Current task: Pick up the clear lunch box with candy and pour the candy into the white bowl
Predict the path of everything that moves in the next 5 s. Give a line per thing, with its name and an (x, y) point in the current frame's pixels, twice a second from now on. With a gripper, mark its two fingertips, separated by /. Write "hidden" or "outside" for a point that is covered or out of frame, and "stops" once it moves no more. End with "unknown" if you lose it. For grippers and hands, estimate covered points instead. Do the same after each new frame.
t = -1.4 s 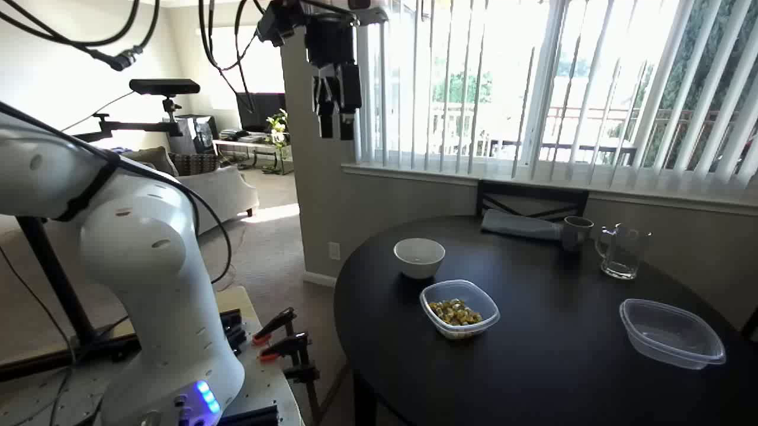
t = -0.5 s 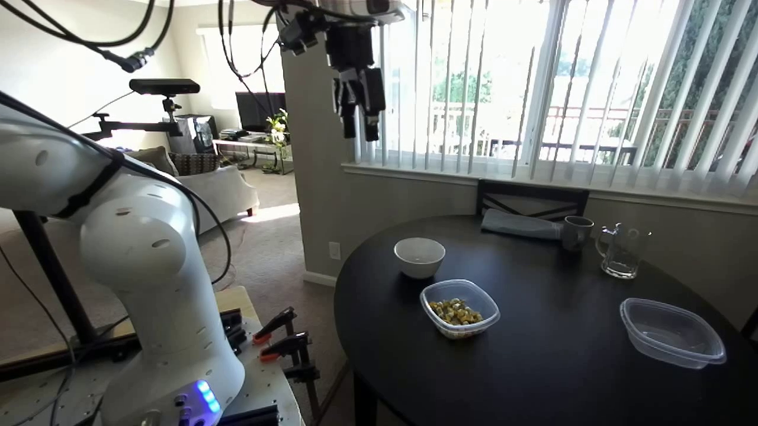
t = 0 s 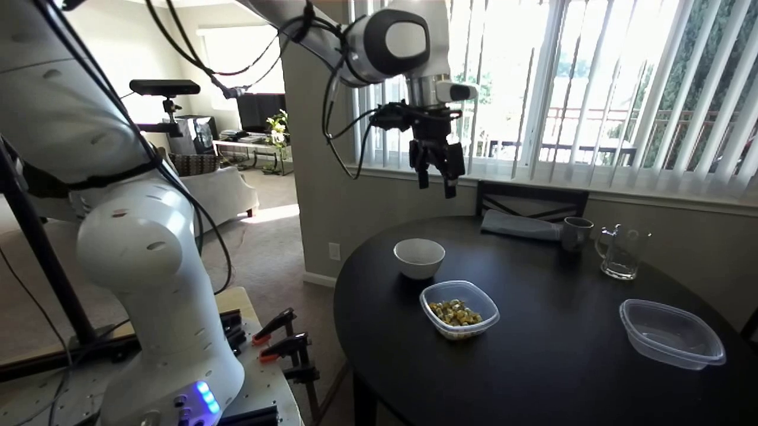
clear plastic lunch box: (459, 309) (459, 309) (459, 309) (459, 309) (459, 309) (459, 309) (459, 309) (464, 307) (462, 300) (452, 285) (434, 257)
pile of gold-wrapped candy: (455, 315) (455, 315) (455, 315) (455, 315) (455, 315) (455, 315) (455, 315) (460, 312) (459, 306) (450, 294) (431, 266)
gripper: (450, 198)/(426, 190) (467, 237)/(443, 227) (467, 229)/(443, 220) (441, 252)/(427, 233) (447, 270)/(438, 247) (456, 291)/(446, 269) (457, 299)/(447, 281) (456, 296)/(452, 289) (461, 288)/(460, 287) (449, 270)/(449, 269) (438, 244)/(437, 243)

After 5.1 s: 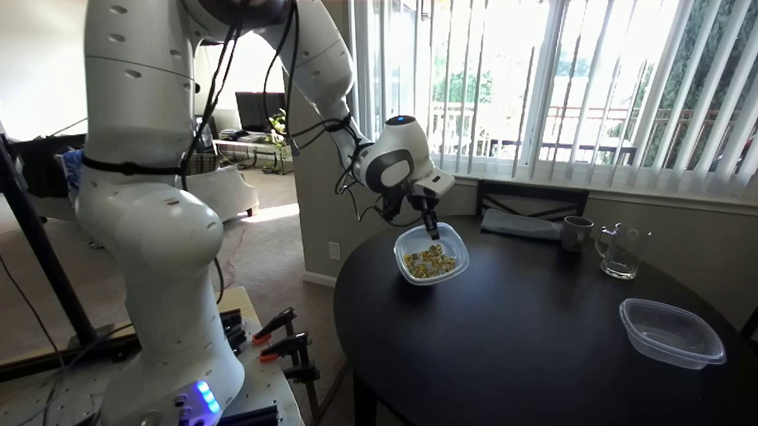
clear plastic lunch box: (431, 253) (424, 228) (417, 202) (423, 226) (410, 238) (405, 235) (404, 221) (394, 211) (396, 204) (400, 208) (406, 209)
pile of gold-wrapped candy: (429, 263) (423, 237) (416, 211) (423, 232) (409, 244) (405, 242) (404, 227) (395, 218) (393, 215) (398, 222) (404, 224)
gripper: (436, 239)/(435, 238) (403, 195)/(403, 193) (404, 178)/(403, 177) (411, 203)/(410, 201) (395, 216)/(394, 214) (389, 216)/(388, 214) (386, 205)/(385, 203) (377, 192)/(376, 191) (381, 182)/(380, 181) (389, 190)/(388, 188) (396, 188)/(395, 186)

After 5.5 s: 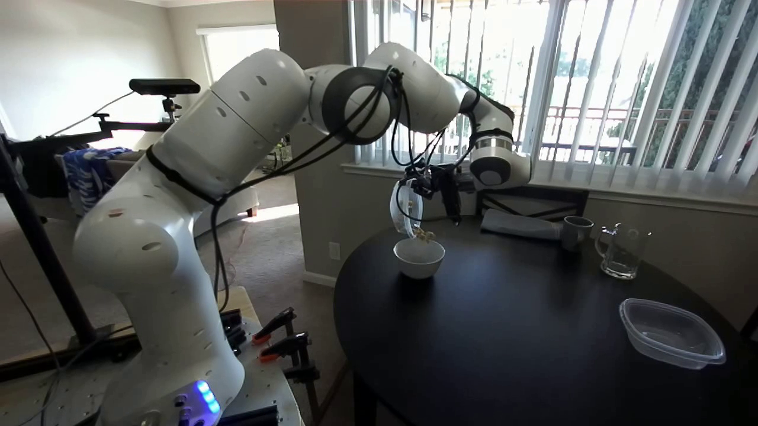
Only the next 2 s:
pile of gold-wrapped candy: (417, 234) (417, 252) (418, 259) stops

